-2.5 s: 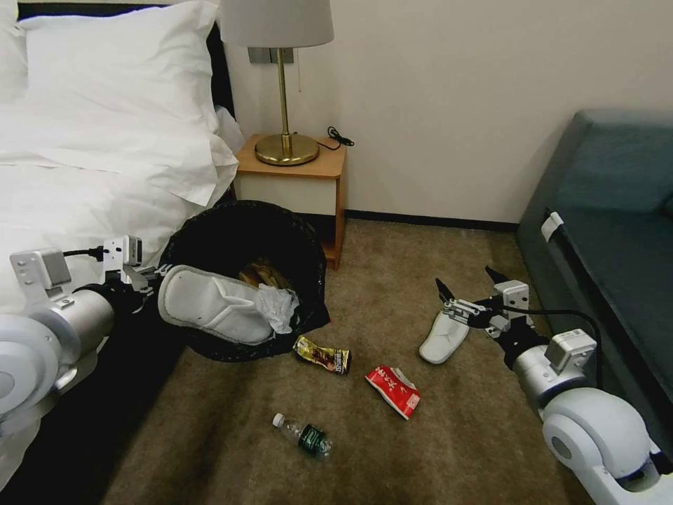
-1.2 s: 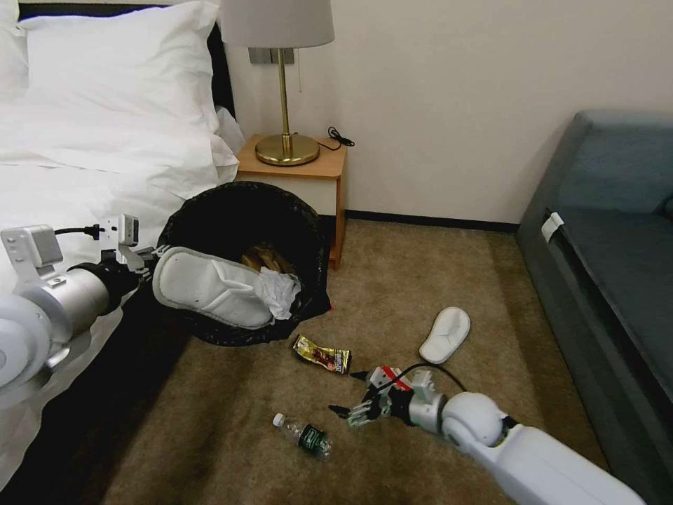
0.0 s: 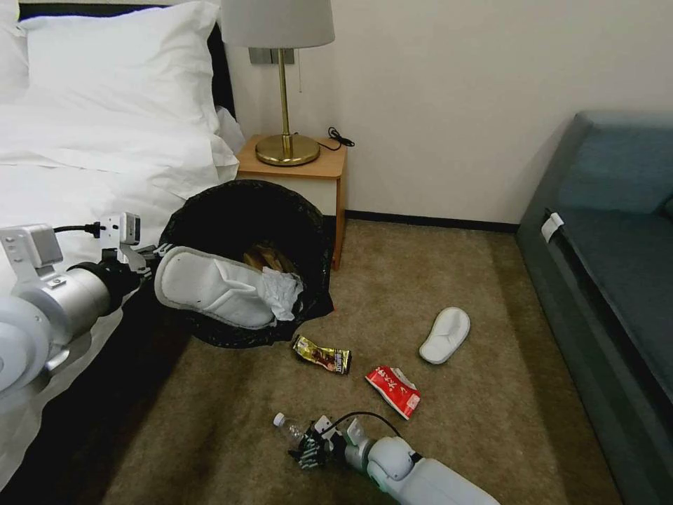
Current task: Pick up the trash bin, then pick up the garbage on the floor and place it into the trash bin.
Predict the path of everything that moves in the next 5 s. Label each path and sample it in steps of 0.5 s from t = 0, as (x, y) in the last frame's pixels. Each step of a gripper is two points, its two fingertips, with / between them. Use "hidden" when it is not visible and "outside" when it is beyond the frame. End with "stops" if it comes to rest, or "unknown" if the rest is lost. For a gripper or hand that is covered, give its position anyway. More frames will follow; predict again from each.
black-lined trash bin: (245, 264) (246, 266) (247, 267) (248, 270) (249, 277) (258, 294) (270, 313) (288, 334) (289, 343) stops
clear plastic bottle with green label: (304, 436) (318, 416) (332, 396) (353, 368) (390, 321) (397, 229) (385, 158) (326, 213) (292, 268) (282, 292) (271, 317)
white slipper: (213, 287) (215, 289) (216, 290) (217, 292) (217, 298) (227, 313) (240, 331) (260, 352) (261, 357) (264, 358) (266, 360)
crumpled white tissue: (280, 292) (281, 294) (282, 296) (283, 297) (280, 304) (288, 320) (300, 340) (316, 362) (319, 369) stops
robot's left gripper: (190, 242)/(191, 242) (193, 244)/(194, 244) (193, 244)/(194, 244) (194, 247)/(195, 247) (196, 252)/(197, 252) (193, 260)/(194, 260) (230, 291)/(231, 291) (239, 310)/(240, 310) (237, 324)/(238, 323) stops
robot's right gripper: (315, 425)/(291, 454) (316, 435)/(298, 458) (310, 431)/(300, 444) (356, 362)/(349, 372) (391, 317)/(383, 328) (410, 246)/(399, 256) (370, 145)/(357, 155) (323, 205)/(311, 217) (282, 266)/(270, 281) (285, 256)/(256, 288) (297, 235)/(255, 277)

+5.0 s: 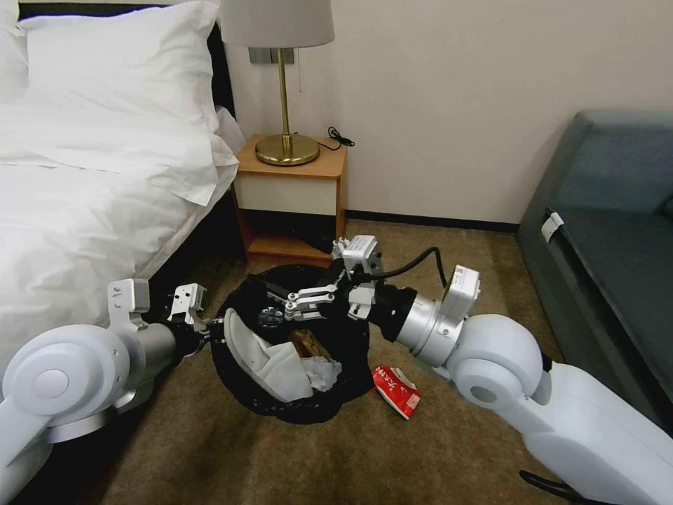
black-lined trash bin: (291, 343) (279, 328) (267, 313) (260, 298) (258, 289) (259, 288) (262, 291) (265, 295) (265, 292) (267, 298) (271, 310)
clear plastic bottle with green label: (271, 317) (260, 307) (248, 296) (240, 282) (236, 274) (237, 274) (240, 277) (243, 280) (243, 279) (245, 283) (252, 295)
flattened red paper cup: (394, 390) (394, 390) (394, 390) (394, 390) (394, 390) (394, 392) (392, 394) (391, 397) (393, 385) (409, 312) (394, 208)
white slipper: (266, 360) (255, 346) (244, 331) (236, 317) (232, 310) (233, 310) (235, 313) (238, 317) (238, 316) (240, 320) (246, 332)
crumpled white tissue: (321, 372) (308, 357) (295, 341) (289, 325) (286, 317) (288, 318) (291, 321) (293, 324) (293, 322) (294, 326) (301, 340)
robot's left gripper: (239, 323)/(240, 323) (231, 314)/(232, 314) (216, 298)/(217, 298) (203, 280)/(204, 280) (202, 274)/(203, 274) (201, 271)/(202, 271) (207, 276)/(208, 276) (208, 276)/(209, 276) (209, 275)/(210, 275) (210, 278)/(211, 278) (219, 290)/(220, 290)
robot's right gripper: (297, 235)/(255, 277) (343, 150)/(295, 176) (422, 165)/(381, 173) (424, 275)/(392, 285) (433, 322)/(403, 333) (435, 361)/(406, 371) (402, 379)/(377, 386) (401, 388)/(391, 390) (398, 381)/(398, 381) (417, 318)/(417, 318) (402, 196)/(402, 196)

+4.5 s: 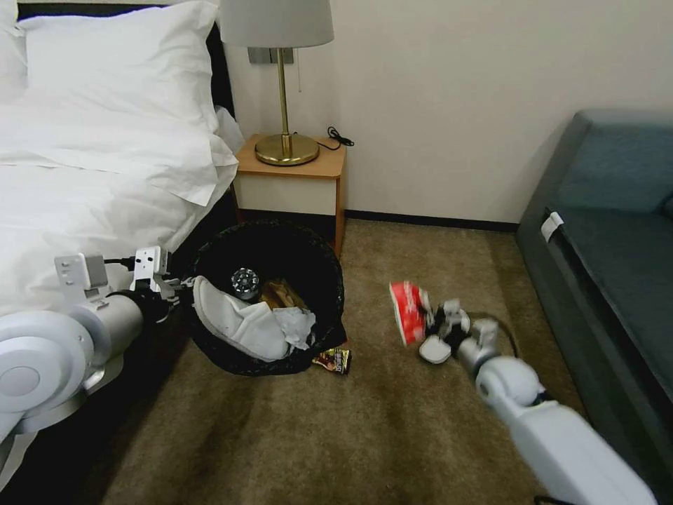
black-lined trash bin: (267, 298) (271, 310) (275, 316) (278, 320) (277, 317) (276, 314) (274, 310) (271, 305) (257, 289) (243, 273) (240, 268)
clear plastic bottle with green label: (245, 283) (252, 295) (257, 299) (261, 302) (259, 300) (259, 299) (259, 298) (256, 294) (242, 279) (228, 265) (225, 261)
flattened red paper cup: (409, 312) (394, 208) (328, 219) (274, 238) (273, 264) (293, 290) (311, 331) (306, 326) (296, 309) (285, 292) (283, 287)
white slipper: (445, 336) (445, 336) (445, 336) (445, 336) (445, 336) (445, 336) (445, 336) (445, 336) (446, 338) (447, 341) (453, 360)
gold snack wrapper: (322, 356) (322, 356) hidden hidden hidden (322, 356) (322, 356) (322, 356) (322, 358) (322, 361) (321, 383)
white slipper: (240, 320) (246, 332) (251, 336) (254, 338) (252, 337) (251, 335) (250, 333) (246, 328) (233, 314) (221, 300) (217, 296)
crumpled white tissue: (294, 326) (301, 340) (305, 344) (308, 347) (306, 345) (303, 343) (299, 340) (294, 335) (283, 317) (271, 300) (268, 295)
robot's left gripper: (210, 278)/(211, 278) (219, 290)/(220, 290) (226, 297)/(226, 297) (227, 296)/(228, 296) (225, 293)/(226, 293) (224, 291)/(225, 291) (223, 289)/(224, 289) (218, 286)/(219, 286) (209, 278)/(210, 277) (187, 255)/(188, 255) (183, 253)/(184, 253)
robot's right gripper: (417, 318)/(417, 318) (402, 196)/(402, 196) (342, 163)/(342, 163) (285, 228)/(285, 228) (287, 240)/(272, 252) (300, 232)/(263, 263) (305, 223)/(264, 255) (379, 164)/(334, 173) (453, 195)/(408, 196) (497, 256)/(449, 258) (509, 265)/(458, 266)

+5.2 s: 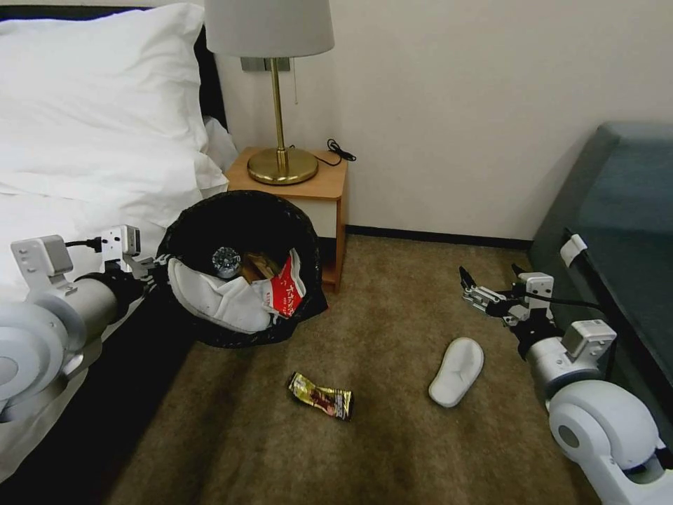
black-lined trash bin: (241, 269) (246, 275) (251, 289) (252, 293) (252, 291) (252, 289) (250, 288) (250, 287) (250, 287) (253, 290) (259, 295)
clear plastic bottle with green label: (226, 262) (230, 267) (236, 281) (236, 285) (236, 283) (236, 281) (235, 280) (235, 279) (236, 279) (238, 282) (243, 285)
flattened red paper cup: (284, 288) (288, 294) (293, 308) (293, 312) (293, 310) (293, 308) (292, 307) (291, 306) (291, 306) (294, 309) (299, 314)
white slipper: (456, 372) (467, 403) (468, 408) (468, 410) (468, 410) (468, 410) (468, 410) (468, 410) (466, 411) (479, 372) (503, 305)
gold snack wrapper: (321, 397) (320, 431) (320, 437) stops
white slipper: (218, 298) (222, 303) (227, 317) (228, 321) (227, 319) (228, 316) (227, 315) (227, 314) (227, 314) (230, 317) (234, 322)
crumpled white tissue: (269, 297) (273, 302) (278, 316) (278, 321) (278, 319) (278, 316) (277, 315) (276, 315) (277, 315) (279, 317) (284, 321)
robot's left gripper: (185, 254)/(186, 254) (190, 261)/(191, 261) (196, 278)/(197, 278) (194, 277)/(195, 277) (195, 275)/(196, 275) (196, 273)/(197, 273) (195, 272)/(196, 271) (195, 271)/(196, 271) (195, 271)/(196, 271) (196, 273)/(197, 273) (202, 276)/(203, 276)
robot's right gripper: (513, 267)/(462, 269) (515, 271)/(463, 273) (509, 329)/(465, 323) (474, 371)/(439, 358) (471, 381)/(438, 366) (500, 374)/(464, 358) (495, 395)/(461, 378) (494, 401)/(469, 387) (480, 396)/(473, 393) (483, 379)/(483, 379) (507, 282)/(507, 282)

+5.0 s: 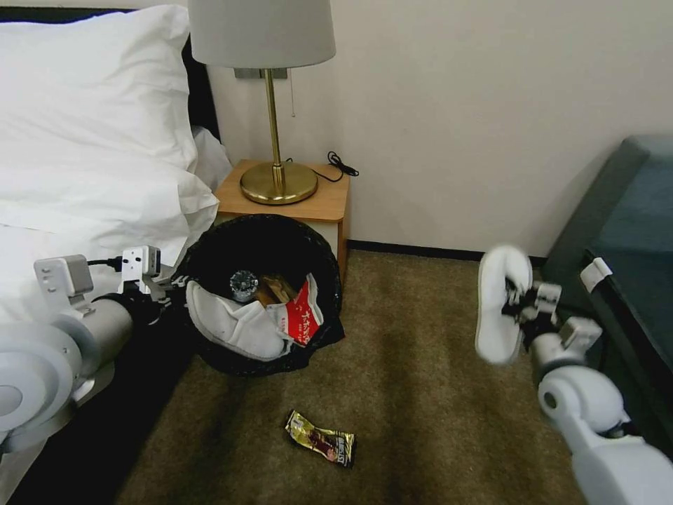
black-lined trash bin: (259, 295) (272, 305) (282, 313) (282, 315) (282, 317) (282, 319) (279, 316) (275, 310) (271, 303) (264, 295) (257, 287)
clear plastic bottle with green label: (243, 285) (254, 294) (263, 301) (264, 304) (265, 306) hidden hidden hidden hidden hidden hidden
flattened red paper cup: (299, 314) (309, 324) (317, 333) (317, 335) (318, 338) (318, 342) (315, 339) (311, 331) (308, 324) (302, 316) (297, 308)
white slipper: (503, 305) (441, 247) (380, 206) (321, 232) (277, 248) (259, 249) (252, 249) (254, 262) (258, 284) (253, 283) (246, 275)
white slipper: (234, 322) (244, 331) (252, 339) (253, 339) (254, 341) (254, 343) (251, 339) (247, 332) (243, 326) (236, 319) (229, 311)
crumpled white tissue: (284, 321) (293, 331) (301, 340) (301, 342) (302, 345) (302, 348) (299, 345) hidden hidden hidden hidden
robot's left gripper: (202, 276)/(203, 276) (212, 284)/(214, 284) (225, 291)/(226, 291) (228, 292)/(229, 292) (228, 293)/(229, 292) (230, 294)/(231, 294) (227, 290)/(228, 290) (223, 286)/(224, 286) (218, 282)/(219, 282) (211, 279)/(212, 279) (201, 273)/(202, 273)
robot's right gripper: (507, 282)/(507, 282) (460, 185)/(459, 185) (370, 158)/(370, 158) (286, 193)/(286, 193) (268, 224)/(268, 224) (249, 218)/(249, 218) (255, 221)/(246, 226) (279, 211)/(246, 229) (310, 184)/(264, 208) (380, 132)/(333, 147) (425, 179)/(383, 189)

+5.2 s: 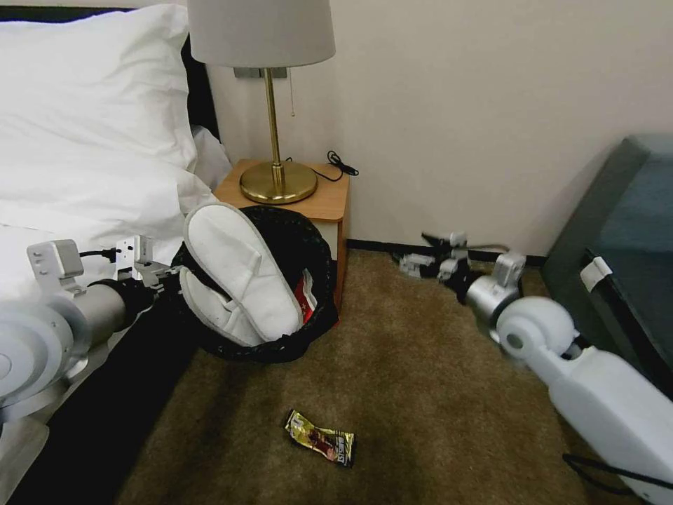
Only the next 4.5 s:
black-lined trash bin: (253, 284) (253, 283) (258, 284) (262, 286) stops
white slipper: (243, 272) (243, 271) (247, 272) (251, 275) (252, 275) stops
white slipper: (226, 308) (226, 307) (230, 308) (234, 310) stops
robot's left gripper: (200, 270)/(201, 270) (198, 266)/(199, 266) (204, 267)/(204, 267) (209, 267)/(210, 267) (210, 267)/(211, 266) stops
robot's right gripper: (424, 211)/(386, 220) (394, 301)/(366, 322) (358, 344)/(339, 375) (345, 370)/(330, 405) (336, 392)/(321, 425) (319, 412)/(303, 447) (329, 427)/(313, 462) (330, 434)/(312, 466) (325, 439)/(316, 456) (323, 443)/(323, 443)

